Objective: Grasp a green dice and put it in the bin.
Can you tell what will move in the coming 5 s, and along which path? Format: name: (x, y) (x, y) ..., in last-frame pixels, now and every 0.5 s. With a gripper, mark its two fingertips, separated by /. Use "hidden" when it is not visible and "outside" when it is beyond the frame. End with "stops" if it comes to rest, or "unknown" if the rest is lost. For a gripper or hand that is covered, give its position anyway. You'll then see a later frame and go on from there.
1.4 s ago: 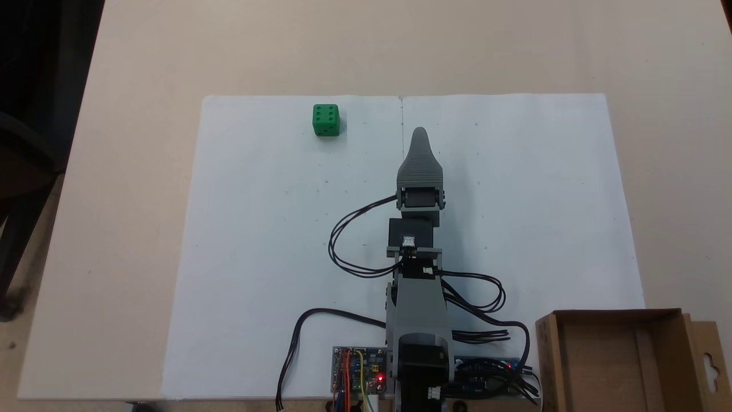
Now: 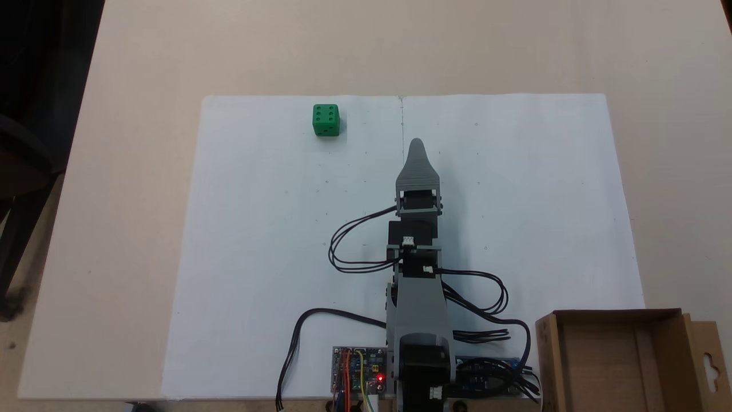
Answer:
gripper: (416, 137)/(416, 160) (396, 111)/(399, 144) (395, 117)/(395, 156) (398, 92)/(390, 130) (348, 87)/(347, 126) (335, 93)/(335, 129) (339, 81)/(336, 116) (339, 85)/(336, 118) (334, 91)/(331, 123) (330, 98)/(326, 130) (330, 101)/(326, 132)

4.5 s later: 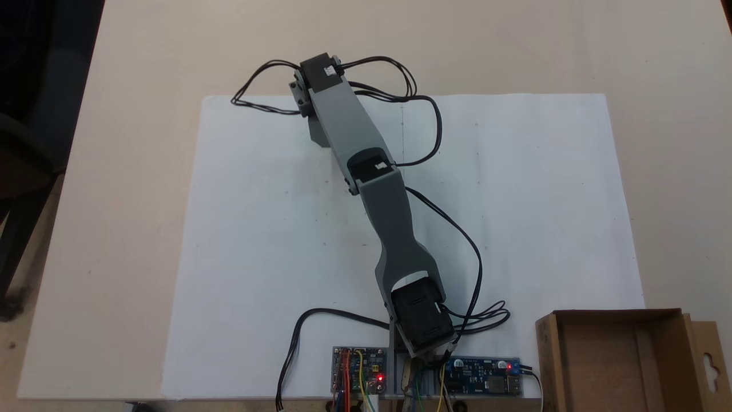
gripper: (329, 98)/(326, 129) (330, 101)/(326, 132) (322, 105)/(320, 135) (322, 107)/(319, 135) (322, 107)/(320, 135) (322, 106)/(320, 134) (325, 112)/(323, 133) (331, 121)/(329, 137) (449, 61)/(437, 78) (618, 116)/(594, 127) (682, 239)/(652, 242)

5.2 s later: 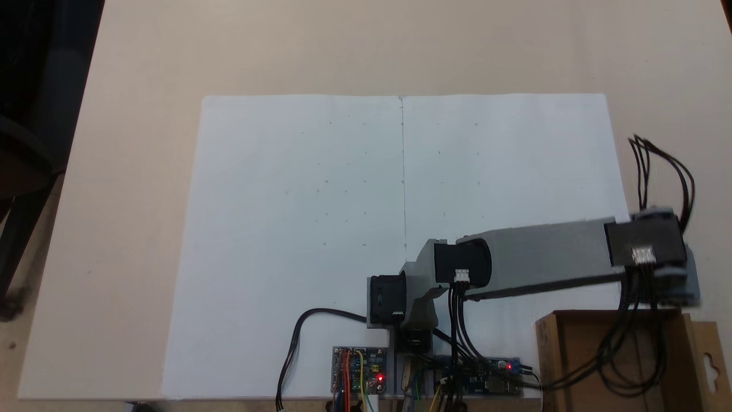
gripper: (697, 287)/(666, 287) (681, 361)/(653, 359) (638, 365)/(612, 362) (677, 357)/(647, 357) (721, 353)/(663, 354) (687, 191)/(640, 217) (531, 61)/(514, 103) (428, 69)/(426, 106) (425, 99)/(423, 131) (423, 130)/(421, 155) (425, 134)/(424, 152)

